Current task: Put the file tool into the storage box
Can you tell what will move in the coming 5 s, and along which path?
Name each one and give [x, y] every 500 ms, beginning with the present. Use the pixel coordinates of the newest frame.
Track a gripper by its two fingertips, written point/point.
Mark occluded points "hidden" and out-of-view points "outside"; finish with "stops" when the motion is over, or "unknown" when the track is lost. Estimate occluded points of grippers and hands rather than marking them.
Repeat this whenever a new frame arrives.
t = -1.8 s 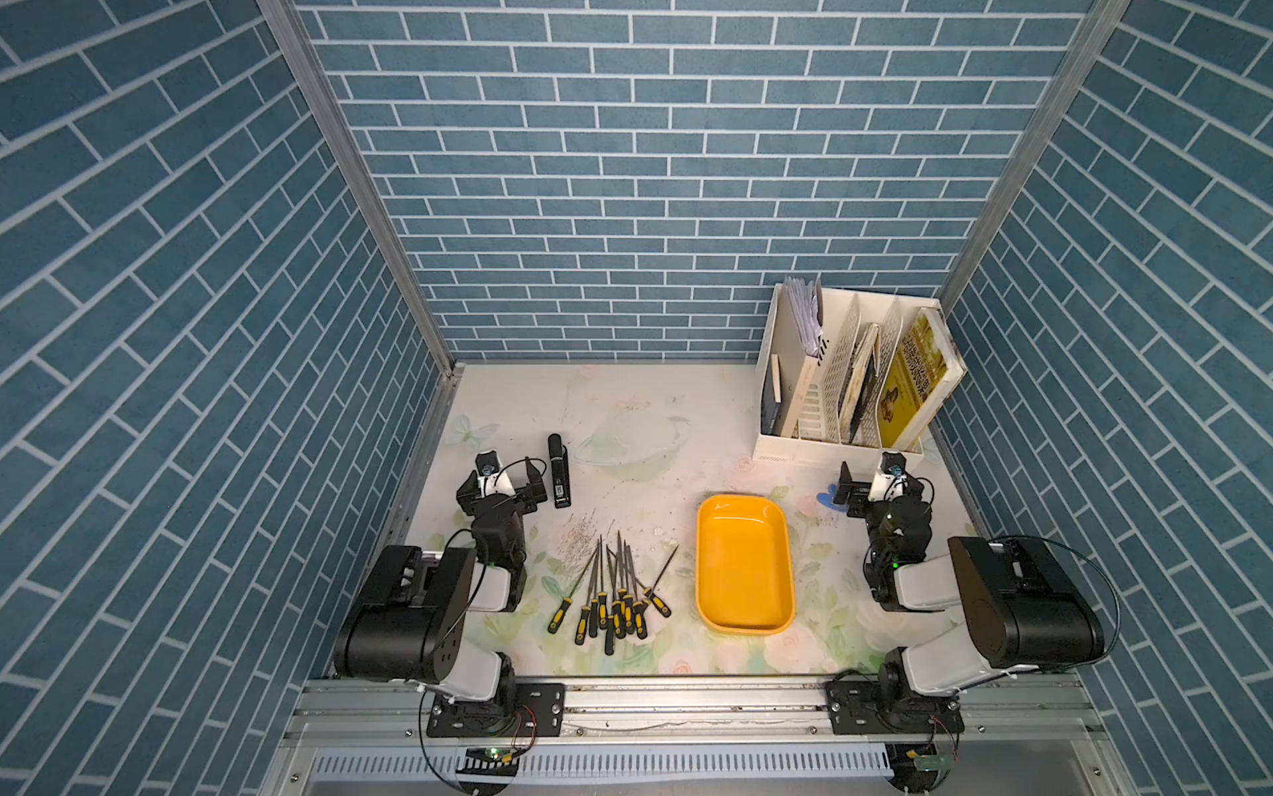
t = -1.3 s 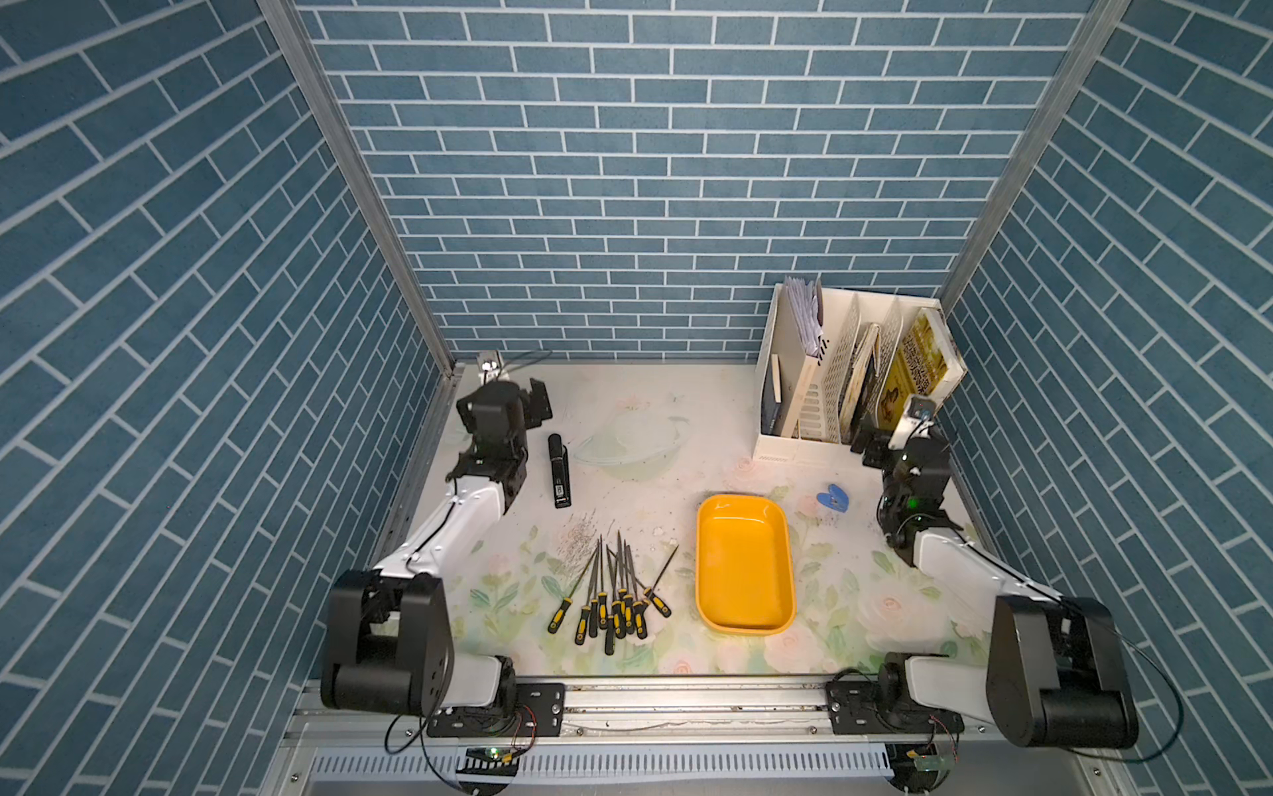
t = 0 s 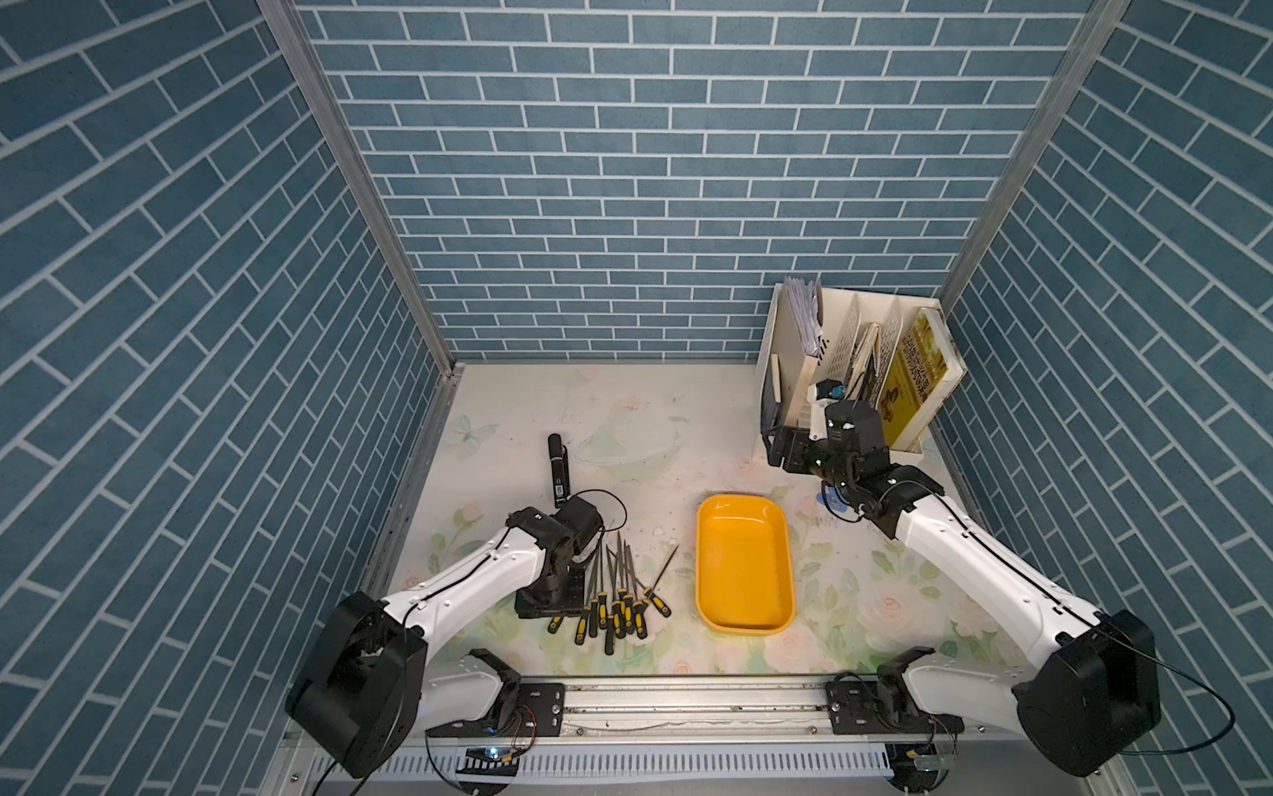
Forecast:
file with black and yellow handle: [571, 593] [571, 593] [574, 593] [576, 588] [609, 544] [639, 540] [648, 543] [679, 538] [713, 542] [723, 560] [718, 574]
robot's left gripper: [541, 615]/[571, 613] [550, 614]/[575, 612] [559, 615]/[568, 614] [563, 611]/[572, 611] [602, 565]/[610, 565] [637, 573]/[645, 573] [645, 571]/[652, 571] [632, 569]/[668, 570] [599, 549]/[651, 544] [581, 571]/[634, 561] [575, 583]/[628, 571]
robot's right gripper: [765, 434]/[804, 438] [762, 436]/[799, 440] [756, 440]/[792, 443] [756, 441]/[790, 444] [721, 450]/[749, 451] [665, 480]/[685, 476] [649, 494]/[665, 490] [649, 494]/[650, 494] [719, 478]/[719, 478] [716, 514]/[716, 514] [714, 522]/[715, 522]

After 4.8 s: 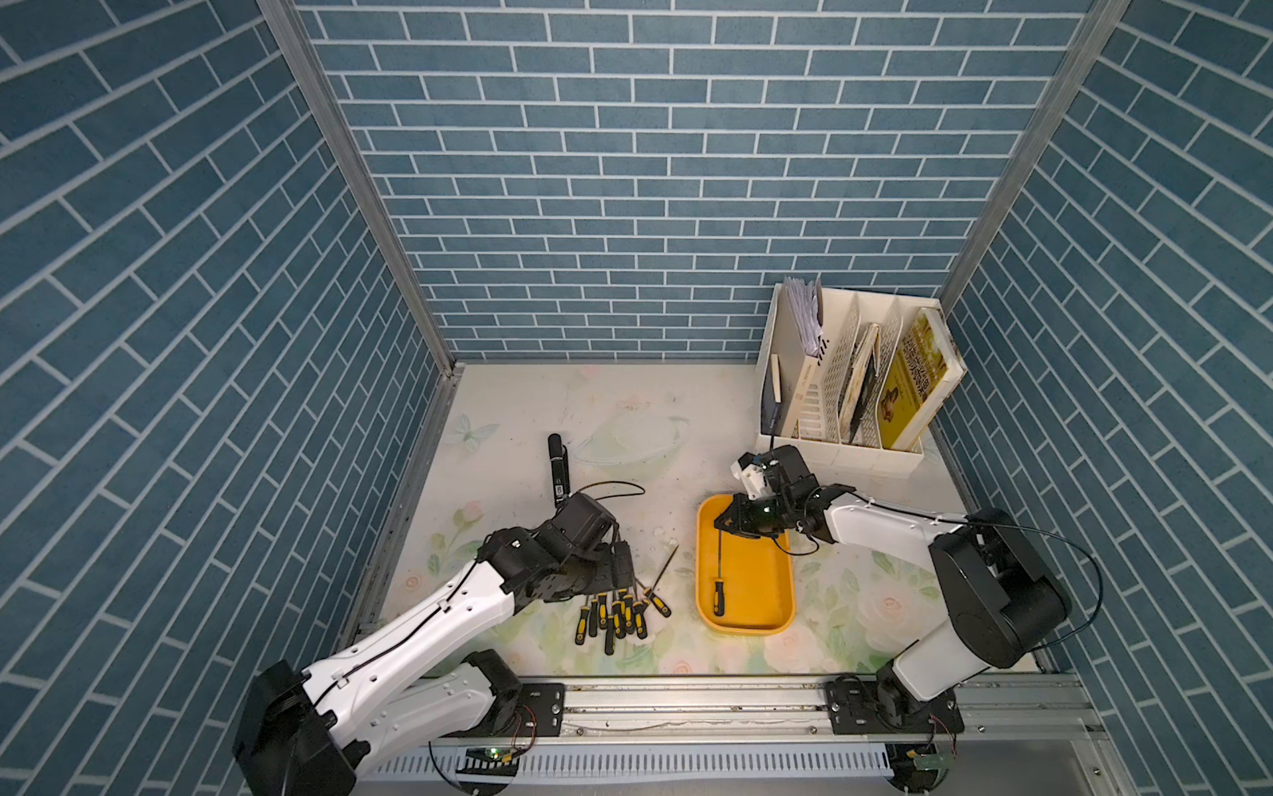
file with black and yellow handle: [587, 597] [587, 597] [587, 597] [587, 597] [587, 597] [587, 597] [588, 596] [594, 588] [641, 562] [659, 560] [686, 567]
robot's left gripper: [577, 580]/[630, 569] [570, 588]/[623, 574] [561, 595]/[614, 579] [557, 609]/[603, 595] [564, 612]/[595, 601] [561, 625]/[586, 617] [569, 625]/[593, 618] [575, 621]/[583, 620] [646, 579]/[653, 579] [659, 584]/[666, 583] [618, 580]/[669, 575]
robot's right gripper: [715, 524]/[716, 525] [714, 525]/[715, 525] [710, 530]/[722, 533] [711, 512]/[727, 514] [712, 511]/[727, 513] [710, 513]/[725, 514] [710, 514]/[724, 515] [709, 514]/[723, 515] [670, 509]/[685, 507] [656, 517]/[664, 516] [712, 498]/[712, 498]

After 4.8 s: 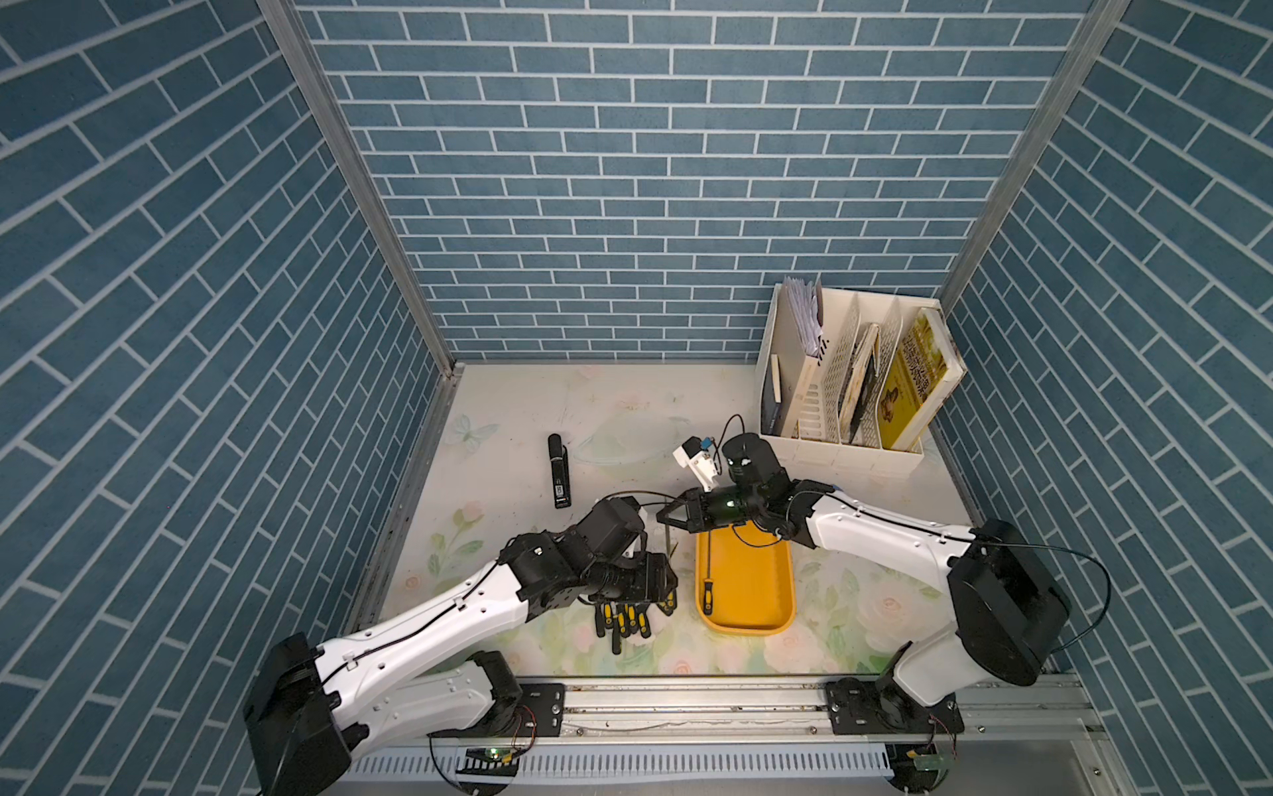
file with black and yellow handle: [668, 565] [706, 570] [727, 577] stops
file with black and yellow handle: [599, 597] [599, 597] [599, 597] [599, 597] hidden hidden hidden [595, 597] [599, 589] [627, 566] [653, 554]
robot's left gripper: [639, 585]/[677, 583] [604, 581]/[656, 573] [595, 594]/[648, 585] [593, 598]/[645, 589] [596, 620]/[640, 614] [587, 621]/[620, 612] [577, 624]/[603, 616] [578, 619]/[601, 613] [588, 615]/[595, 613] [638, 579]/[646, 578] [653, 582]/[660, 582]
robot's right gripper: [660, 515]/[660, 515] [721, 506]/[722, 506] [719, 537]/[720, 537] [719, 545]/[725, 546] [722, 537]/[737, 540] [725, 528]/[740, 531] [725, 528]/[740, 530] [725, 528]/[739, 530] [726, 528]/[739, 530] [695, 511]/[710, 511] [664, 520]/[677, 518]

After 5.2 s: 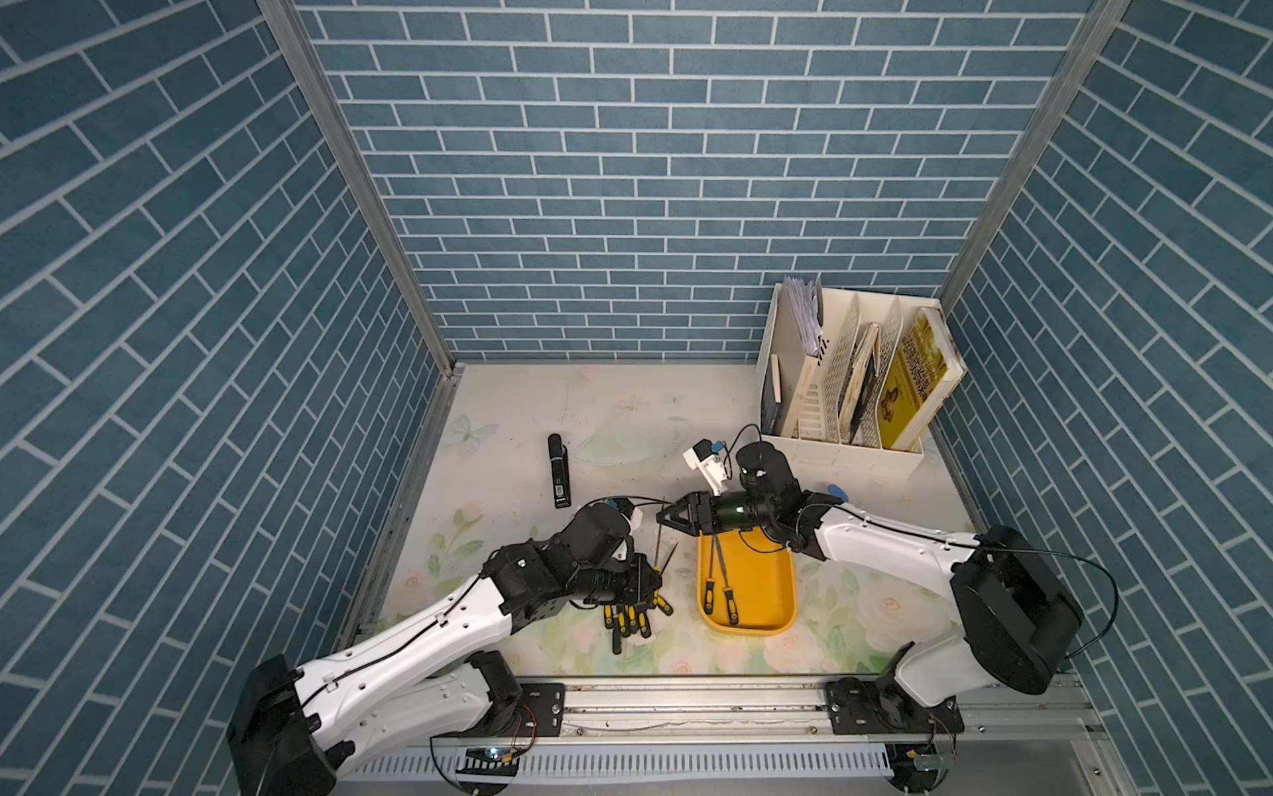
file with black and yellow handle: [656, 557] [674, 555] [738, 544] [748, 579] [740, 587] stops
file with black and yellow handle: [607, 589] [607, 589] [607, 589] [607, 589] [607, 589] [607, 589] hidden hidden hidden [606, 584] [625, 557]
robot's left gripper: [654, 583]/[661, 583] [636, 582]/[681, 579] [619, 568]/[669, 563] [606, 589]/[656, 581] [602, 591]/[653, 583] [599, 595]/[649, 587] [589, 617]/[630, 608] [586, 621]/[616, 613] [586, 614]/[612, 608] [597, 602]/[605, 600] [611, 591]/[618, 590]
robot's right gripper: [657, 518]/[669, 517] [658, 518]/[659, 518] [734, 486]/[736, 486] [738, 533]/[740, 533] [729, 541]/[731, 541] [728, 544]/[736, 546] [730, 529]/[743, 531] [730, 526]/[742, 528] [732, 532]/[744, 533] [732, 532]/[744, 533] [718, 523]/[735, 525]

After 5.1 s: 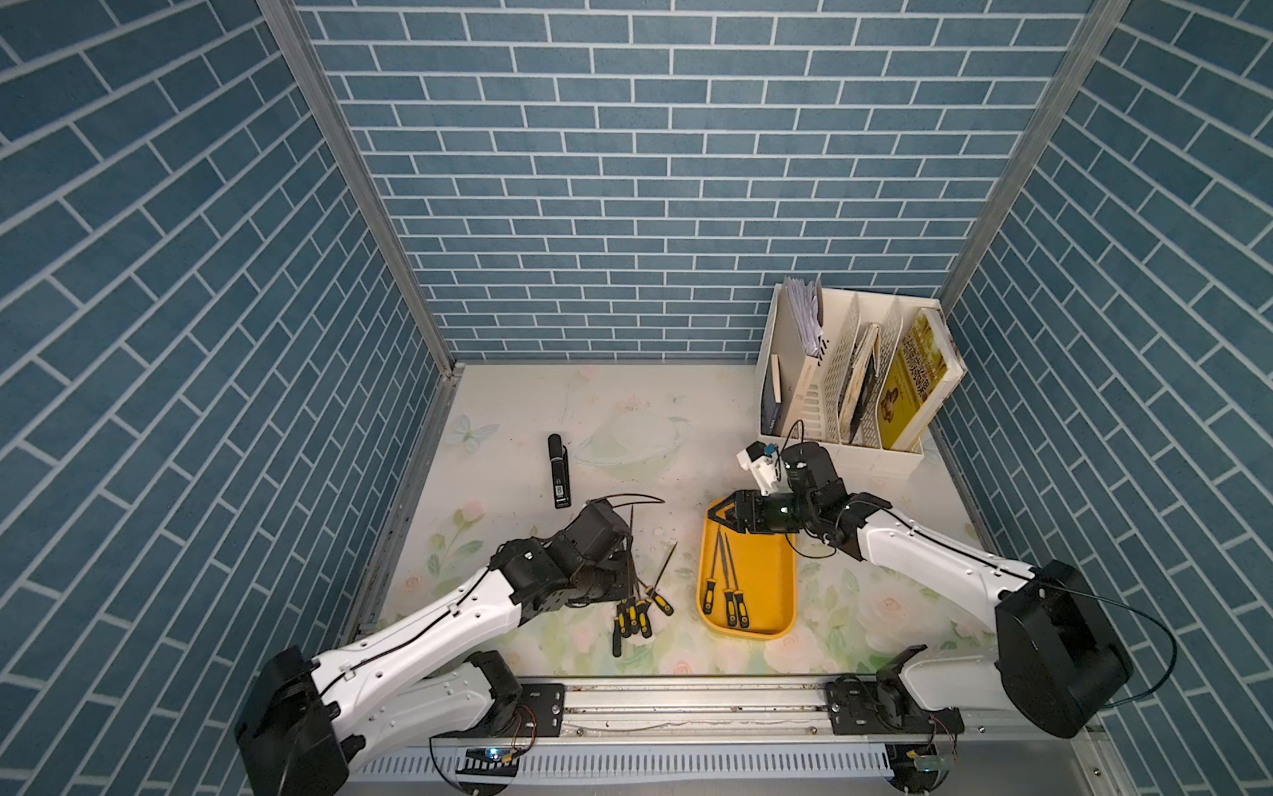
file with black and yellow handle: [629, 551] [665, 553] [690, 560] [753, 554] [760, 582] [757, 582] [750, 581] [752, 583] [762, 586] stops
robot's left gripper: [627, 580]/[633, 579] [665, 580]/[671, 580] [657, 581]/[695, 582] [636, 571]/[685, 568] [620, 583]/[670, 577] [616, 583]/[666, 577] [611, 588]/[661, 581] [609, 591]/[660, 584] [607, 596]/[658, 588] [605, 598]/[656, 590] [597, 620]/[641, 613]
robot's right gripper: [709, 515]/[724, 516] [676, 522]/[689, 520] [676, 513]/[677, 513] [747, 506]/[749, 506] [751, 533]/[752, 533] [747, 535]/[748, 535] [744, 534]/[745, 535] [743, 534]/[744, 534] [739, 536]/[749, 540] [739, 528]/[751, 533] [738, 513]/[750, 517]

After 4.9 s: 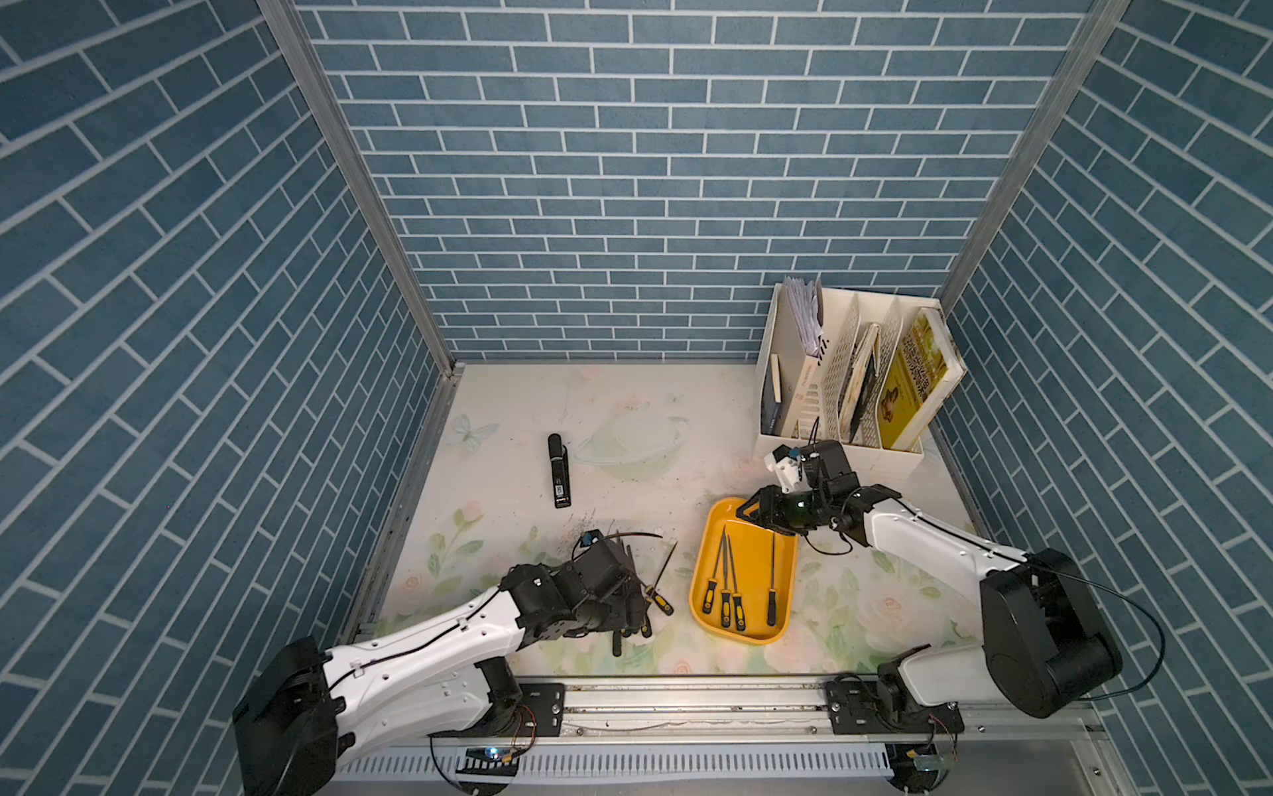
file with black and yellow handle: [615, 609] [615, 609] [615, 609] [613, 610] [611, 611] [607, 610] [597, 605] [612, 596] [644, 585] [676, 573] [684, 571]
robot's left gripper: [596, 615]/[644, 607] [606, 617]/[639, 612] [604, 620]/[632, 614] [597, 643]/[621, 639] [604, 637]/[620, 635] [603, 639]/[615, 637] [590, 639]/[599, 637] [597, 612]/[605, 611] [663, 593]/[671, 592] [679, 595]/[686, 595] [677, 598]/[688, 599]
robot's right gripper: [738, 513]/[750, 518] [739, 515]/[751, 519] [740, 517]/[752, 521] [741, 520]/[752, 523] [741, 521]/[753, 524] [741, 520]/[752, 524] [741, 521]/[752, 524] [739, 516]/[750, 520] [711, 501]/[722, 504] [687, 514]/[697, 516] [682, 519]/[683, 519]

